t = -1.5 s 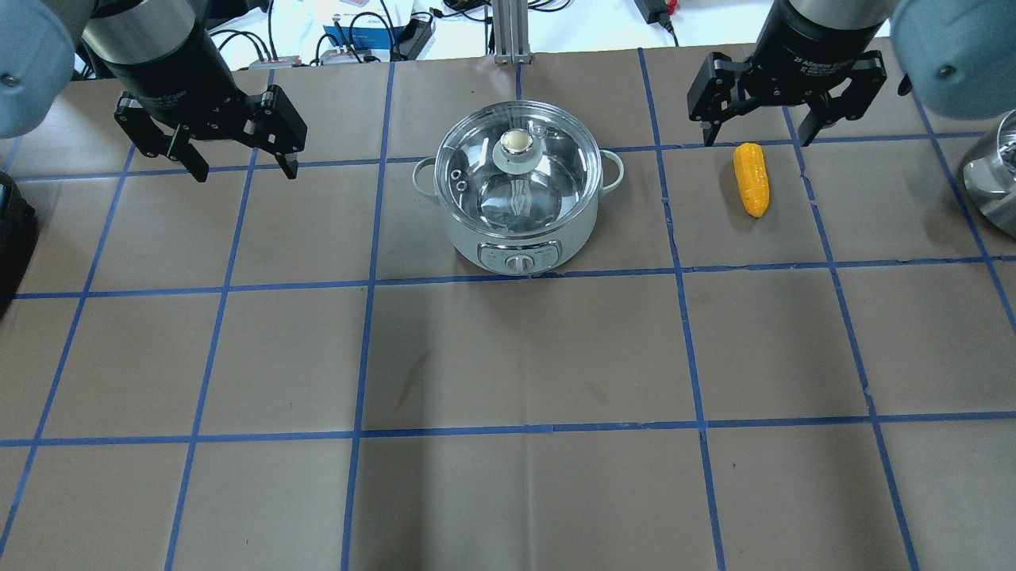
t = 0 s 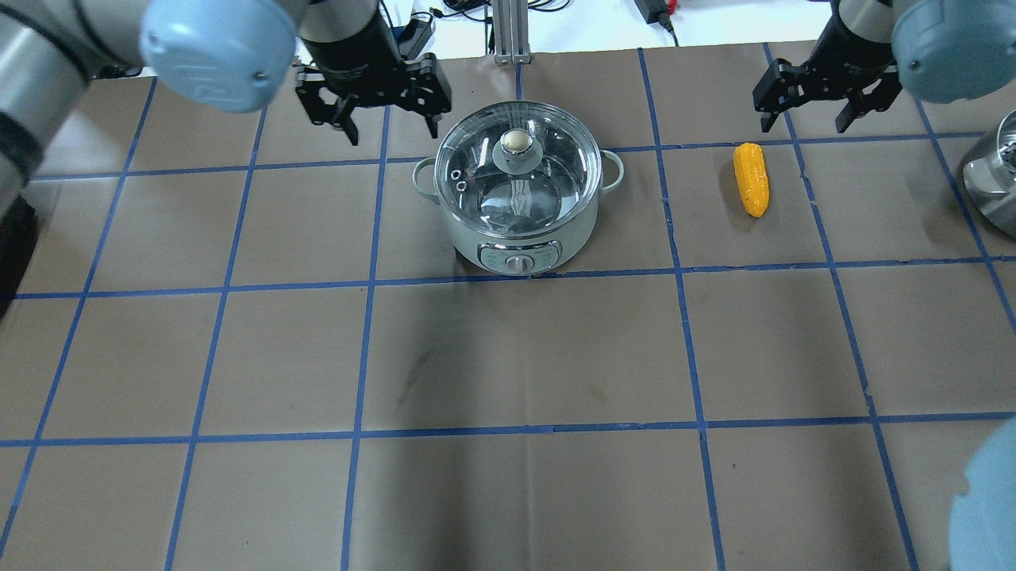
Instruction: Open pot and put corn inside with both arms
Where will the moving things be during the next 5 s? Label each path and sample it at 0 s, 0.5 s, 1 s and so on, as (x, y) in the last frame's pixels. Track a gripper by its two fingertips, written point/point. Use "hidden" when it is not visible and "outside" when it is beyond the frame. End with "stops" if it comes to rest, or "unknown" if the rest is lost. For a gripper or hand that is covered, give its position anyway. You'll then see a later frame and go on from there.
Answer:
glass pot lid: (518, 168) (518, 168) (518, 168) (483, 157) (431, 141) (379, 125) (342, 154) (310, 199) (318, 221) stops
yellow corn cob: (751, 179) (751, 179) (753, 180) (735, 168) (706, 148) (676, 129) (609, 153) (528, 192) stops
robot's left gripper: (361, 140)/(433, 132) (472, 131)/(535, 124) (483, 141)/(540, 134) (498, 147)/(531, 143) (480, 121)/(516, 117) (351, 94)/(387, 92) (256, 128)/(289, 127) (286, 179)/(315, 178) (291, 199)/(324, 197) (270, 179)/(327, 174) (267, 146)/(339, 143)
robot's right gripper: (767, 126)/(835, 126) (744, 157)/(800, 153) (739, 174)/(785, 170) (749, 174)/(771, 172) (761, 142)/(784, 140) (659, 117)/(684, 111) (525, 164)/(549, 159) (512, 191)/(538, 184) (502, 173)/(559, 160) (600, 146)/(675, 139) (691, 200)/(774, 199)

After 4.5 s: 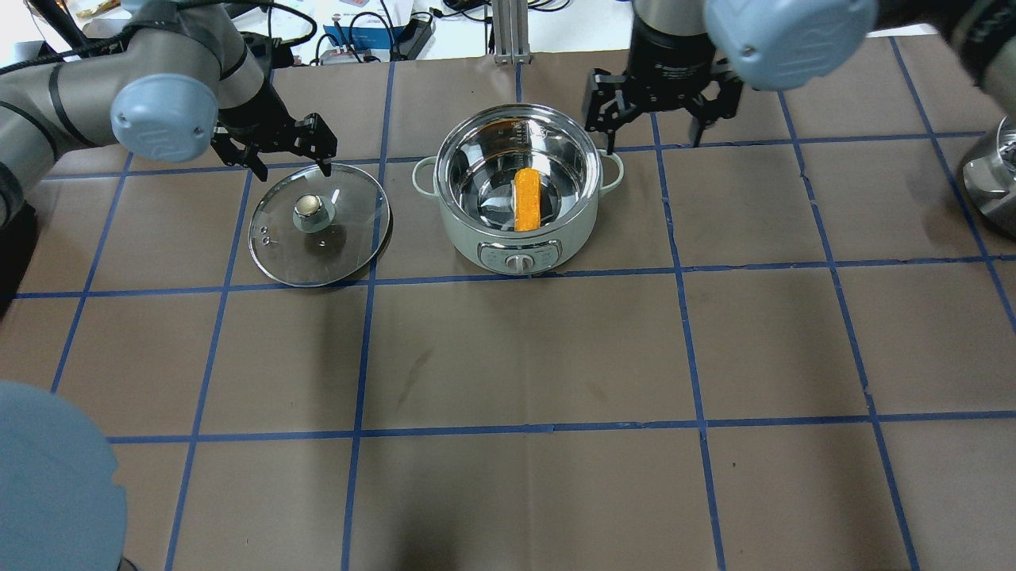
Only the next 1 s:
robot's left gripper: (270, 177)/(328, 172) (266, 145)/(339, 142) (253, 150)/(330, 148)
robot's right gripper: (611, 150)/(687, 144) (693, 200)/(776, 199) (695, 166)/(783, 165)

